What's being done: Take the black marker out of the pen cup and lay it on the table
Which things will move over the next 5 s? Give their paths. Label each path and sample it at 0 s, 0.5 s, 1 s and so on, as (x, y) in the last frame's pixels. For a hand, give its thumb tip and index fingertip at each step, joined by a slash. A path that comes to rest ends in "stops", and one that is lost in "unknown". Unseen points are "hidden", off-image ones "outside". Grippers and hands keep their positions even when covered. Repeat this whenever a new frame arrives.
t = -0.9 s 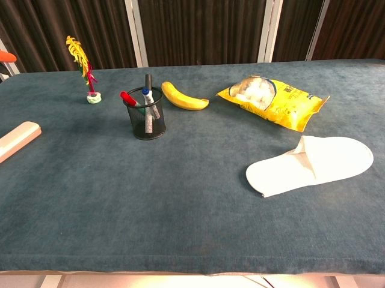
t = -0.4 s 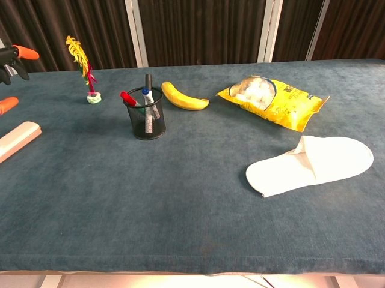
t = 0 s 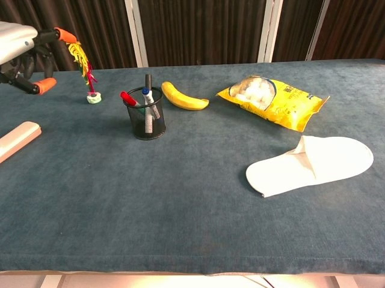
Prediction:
black-capped white marker: (149, 106) (149, 106) (149, 106) (149, 106) (149, 106) (148, 106) (146, 105) (143, 99) (128, 72) (96, 54) (43, 68)
blue-capped white marker: (152, 106) (152, 106) (152, 106) (152, 106) (152, 106) (152, 106) (150, 107) (149, 107) (146, 108) stops
robot hand with orange fingertips: (55, 81)/(76, 41) (96, 77)/(111, 54) (128, 80)/(141, 66) (147, 86)/(159, 75) (145, 83)/(156, 73) (142, 83)/(151, 74) (141, 85)/(149, 79) (135, 79)/(142, 73) (115, 52)/(120, 46) (77, 38)/(80, 30) (19, 52)/(21, 45)

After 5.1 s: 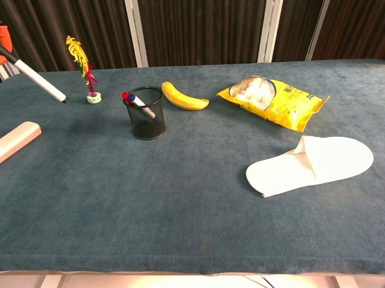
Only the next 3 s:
black-capped white marker: (31, 74) (8, 120) (43, 152) (47, 169) (51, 177) (57, 168) (57, 169)
robot hand with orange fingertips: (6, 58)/(8, 51) (0, 110)/(0, 103) (19, 145)/(19, 137) (22, 168)/(25, 161) (16, 177)/(34, 156) (7, 162)/(31, 121) outside

